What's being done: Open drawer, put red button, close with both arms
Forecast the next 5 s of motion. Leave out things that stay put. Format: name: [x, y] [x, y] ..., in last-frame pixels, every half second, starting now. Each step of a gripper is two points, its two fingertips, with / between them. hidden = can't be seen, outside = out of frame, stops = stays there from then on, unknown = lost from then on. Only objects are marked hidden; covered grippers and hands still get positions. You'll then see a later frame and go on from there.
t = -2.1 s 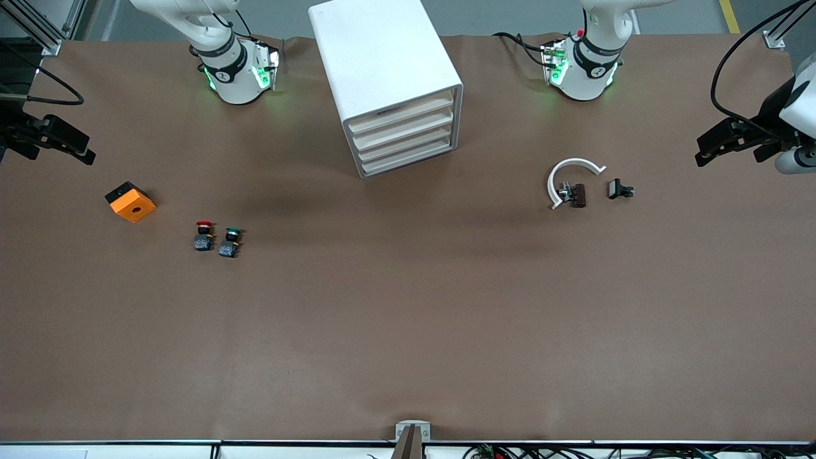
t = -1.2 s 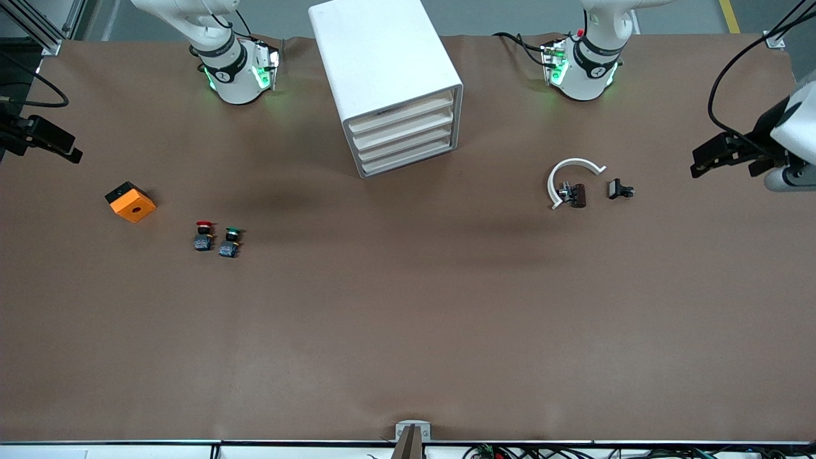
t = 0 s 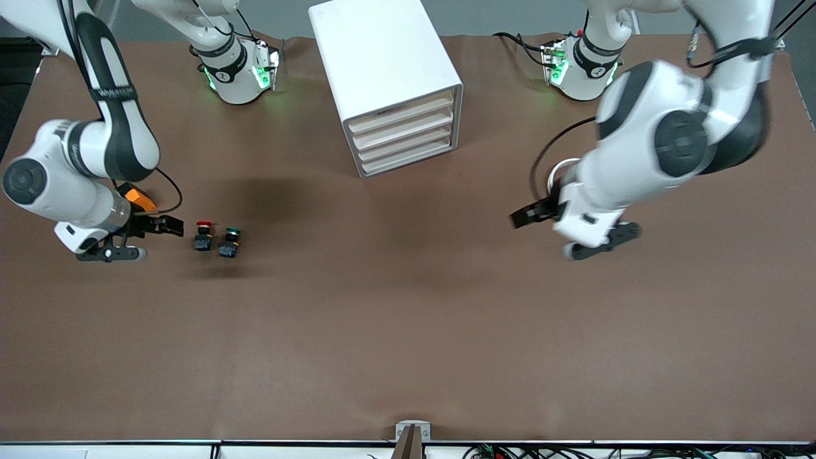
red push button: [204, 236] [204, 236] [204, 236] [204, 236] [203, 235] [203, 235] [184, 242] [162, 258] [158, 261] stops
robot's left gripper: [519, 222]/[558, 208] [447, 234]/[470, 204] [414, 219]/[420, 182] [422, 197]/[419, 167] [431, 177]/[428, 152] [422, 165]/[421, 141] [419, 158]/[419, 134] [411, 153]/[412, 128] [406, 143]/[407, 123] [402, 130]/[403, 124] [407, 137]/[407, 131]
robot's right gripper: [143, 234]/[179, 232] [163, 248]/[196, 245] [176, 249]/[208, 245] [183, 246]/[215, 241] [195, 244]/[211, 240] [196, 242]/[210, 239] [176, 249]/[191, 245] [156, 270]/[173, 266] [152, 273]/[170, 269] [153, 273]/[170, 269] [147, 278]/[165, 274]

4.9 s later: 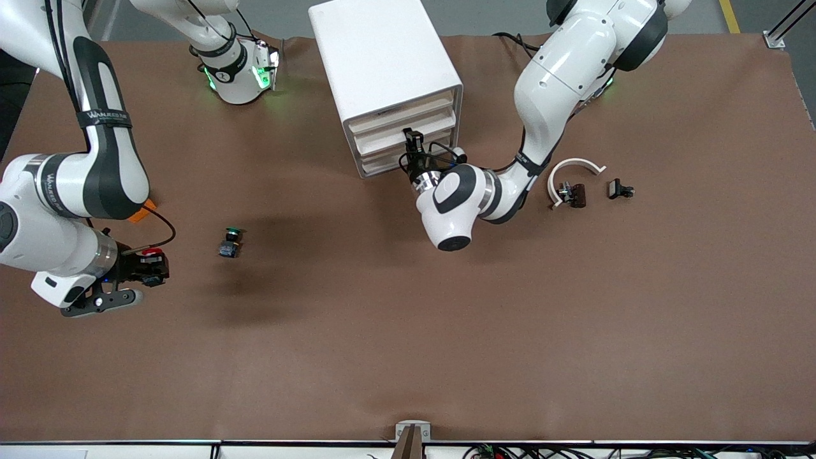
red push button: [153, 265] [172, 259] [233, 231] [323, 192] [380, 164] [402, 156] [401, 164] [409, 164] stops
white drawer: [391, 102] [402, 124] [407, 136] stops
robot's left gripper: [405, 135]/[405, 129] [416, 157]/[416, 150] [420, 172]/[419, 164] [430, 196]/[428, 172] [461, 222]/[461, 185] [559, 250]/[571, 207] [616, 229]/[648, 195] [616, 202]/[662, 187] [528, 210]/[571, 208] [484, 209]/[522, 211] [434, 209]/[468, 207]
robot's right gripper: [147, 278]/[165, 274] [164, 272]/[182, 269] [221, 241]/[239, 244] [320, 193]/[336, 202] [383, 158]/[396, 170] [384, 154]/[393, 168] [387, 161]/[395, 175] [396, 161]/[404, 174] [399, 155]/[410, 171] [384, 143]/[405, 174] [314, 133]/[349, 159]

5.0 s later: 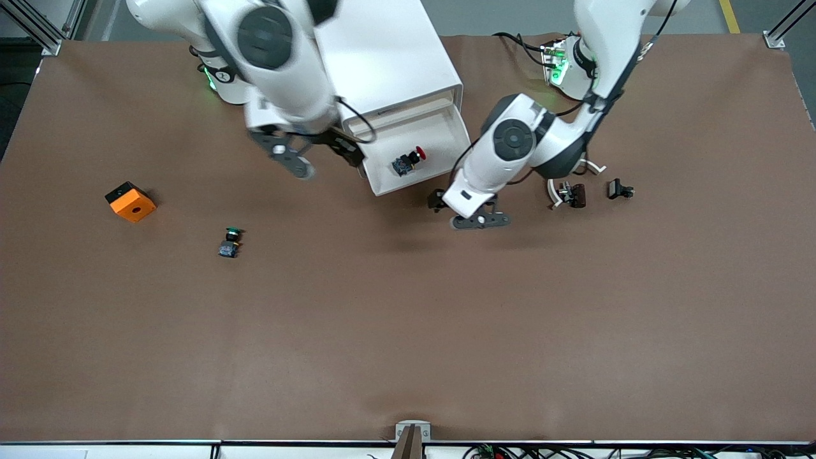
red push button: [408, 161] [404, 151] [400, 142] [395, 131] [393, 125] stops
white drawer: [409, 142] [405, 131] [400, 120] [394, 107] [391, 99] stops
robot's left gripper: [436, 209]/[470, 207] [410, 192]/[443, 187] [408, 171]/[441, 166] [401, 158]/[434, 154] [395, 146]/[427, 141] [394, 145]/[426, 139] [413, 178]/[443, 165] [488, 236]/[518, 216] [591, 279]/[624, 259] [682, 276]/[720, 258] [713, 211]/[764, 200]
robot's right gripper: [319, 133]/[352, 160] [186, 147]/[232, 153] [71, 167]/[122, 165] [41, 161]/[94, 160] [29, 156]/[84, 155] stops

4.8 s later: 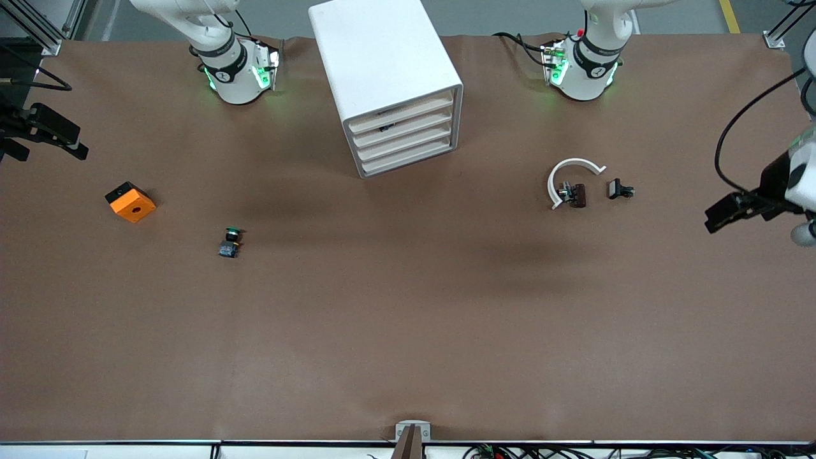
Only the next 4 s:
robot's left gripper: [710, 232]/[760, 220] [711, 177]/[764, 167] [708, 164]/[762, 154] [711, 160]/[765, 150] stops

